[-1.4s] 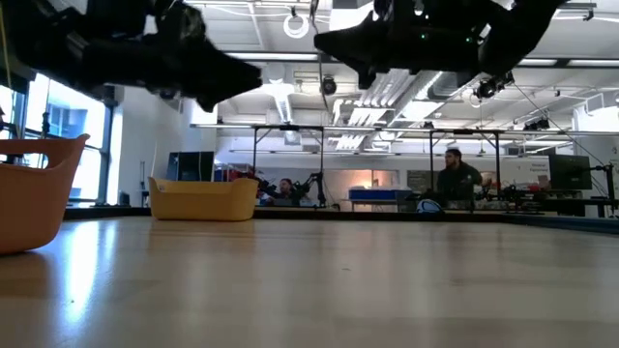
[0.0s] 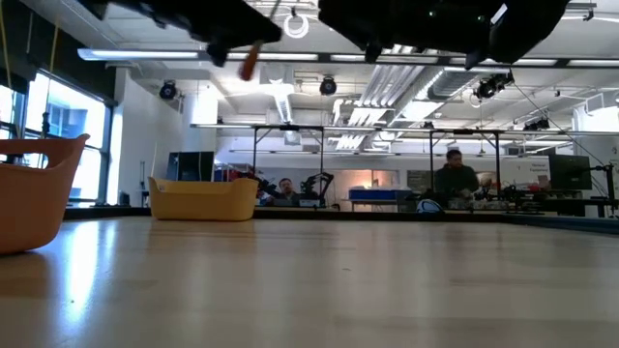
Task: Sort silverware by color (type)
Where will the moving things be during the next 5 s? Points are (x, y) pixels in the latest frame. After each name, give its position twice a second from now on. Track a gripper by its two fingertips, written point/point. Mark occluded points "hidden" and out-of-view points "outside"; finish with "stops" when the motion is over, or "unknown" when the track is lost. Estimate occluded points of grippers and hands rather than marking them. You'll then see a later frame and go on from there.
metal spoon with orange handle: (271, 18) hidden (19, 52) (12, 83) hidden hidden hidden hidden hidden hidden hidden
robot's left gripper: (285, 33)/(285, 33) outside outside outside outside outside (175, 51)/(175, 50) (270, 76)/(270, 76) (263, 87)/(263, 87) (219, 80)/(219, 80) (187, 89)/(187, 89)
robot's right gripper: (320, 6)/(319, 15) (334, 80)/(334, 81) (336, 84)/(336, 84) (340, 91)/(340, 91) (340, 93)/(340, 93) (342, 91)/(342, 91) (363, 106)/(363, 106) (410, 82)/(410, 82) (438, 82)/(438, 82) (447, 82)/(447, 82) (460, 72)/(460, 72)

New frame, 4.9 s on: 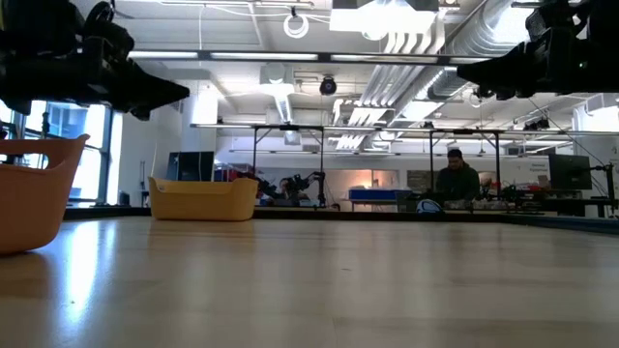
robot's left gripper: (190, 91)/(190, 91) (173, 85)/(173, 85) (170, 87)/(170, 87) (171, 104)/(171, 104) stops
robot's right gripper: (457, 73)/(457, 73) (469, 72)/(469, 72) (469, 104)/(469, 104) (467, 114)/(467, 114) stops

